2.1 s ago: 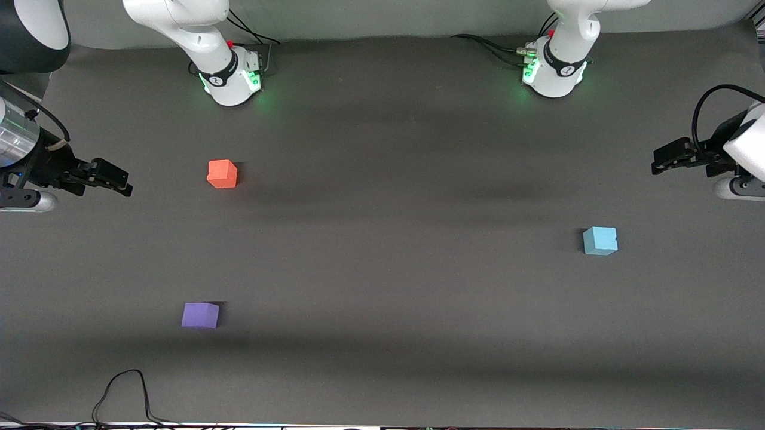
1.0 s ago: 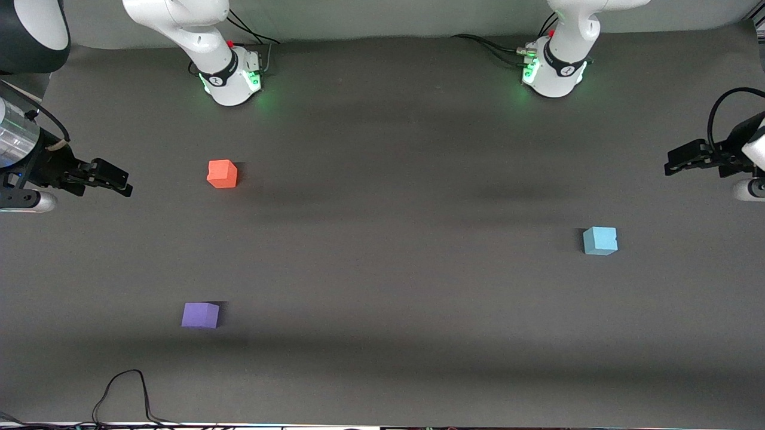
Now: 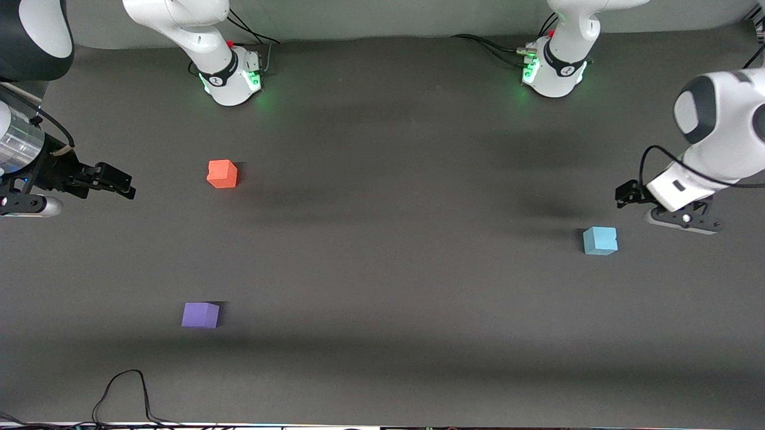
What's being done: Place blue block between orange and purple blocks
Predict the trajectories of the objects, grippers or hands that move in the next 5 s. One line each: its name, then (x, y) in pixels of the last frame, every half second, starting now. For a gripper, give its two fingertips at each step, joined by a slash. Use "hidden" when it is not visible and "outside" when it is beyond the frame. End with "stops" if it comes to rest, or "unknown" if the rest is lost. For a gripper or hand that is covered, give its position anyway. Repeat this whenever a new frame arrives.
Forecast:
light blue block: (600, 241) (600, 241) (600, 241) (603, 242) (597, 238) (505, 215) (413, 200) (370, 196) (366, 199) stops
robot's left gripper: (621, 205)/(660, 212) (599, 230)/(635, 237) (587, 236)/(621, 243) (592, 240)/(612, 244) (612, 236)/(633, 239) (501, 213)/(524, 212) (381, 194)/(400, 193) (352, 198)/(369, 197) (347, 205)/(376, 202) (406, 216)/(444, 211) (559, 216)/(602, 216)
robot's right gripper: (89, 194)/(133, 195) (91, 195)/(134, 195) (91, 195)/(134, 195) (91, 195)/(134, 195) (91, 195)/(134, 195) (92, 195)/(135, 195) (92, 195)/(135, 195) (92, 195)/(135, 195) (93, 195)/(136, 195) (118, 197)/(161, 194) (241, 194)/(281, 184)

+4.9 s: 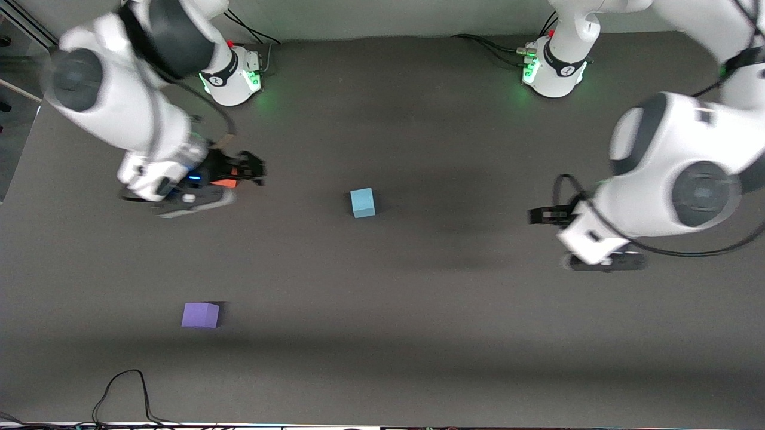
light blue block: (362, 202) (362, 202) (362, 202) (362, 202) (362, 202) (343, 208) (239, 227) (215, 232) stops
robot's left gripper: (538, 218)/(581, 217) (635, 188)/(682, 190) (646, 169)/(694, 171) (648, 166)/(698, 168) (650, 166)/(700, 168) (650, 166)/(701, 168) (647, 166)/(698, 169) (651, 166)/(701, 169) stops
robot's right gripper: (218, 191)/(259, 182) (316, 208)/(350, 199) (346, 209)/(376, 201) (348, 206)/(377, 201) (354, 205)/(372, 202) (331, 211)/(350, 210) (226, 227)/(247, 228) (196, 231)/(215, 229) (202, 235)/(220, 234) (208, 238)/(225, 236) (201, 239)/(230, 236)

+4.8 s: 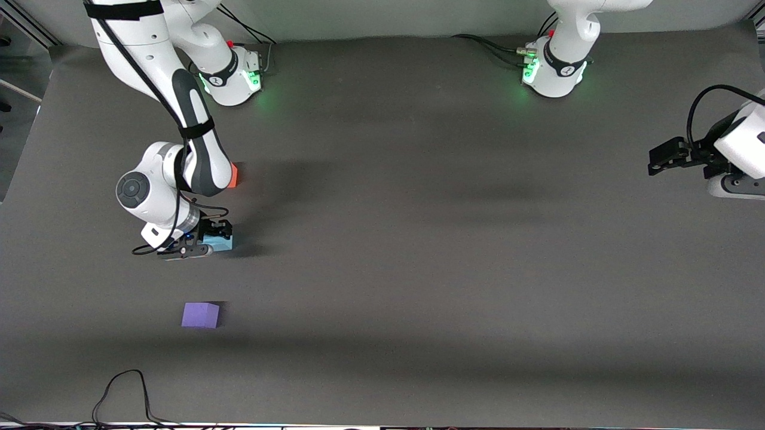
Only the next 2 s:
robot's right gripper: (207, 239)/(227, 236) (201, 240)/(231, 237) (175, 240)/(206, 234) (109, 225)/(147, 216) (75, 187)/(118, 180)

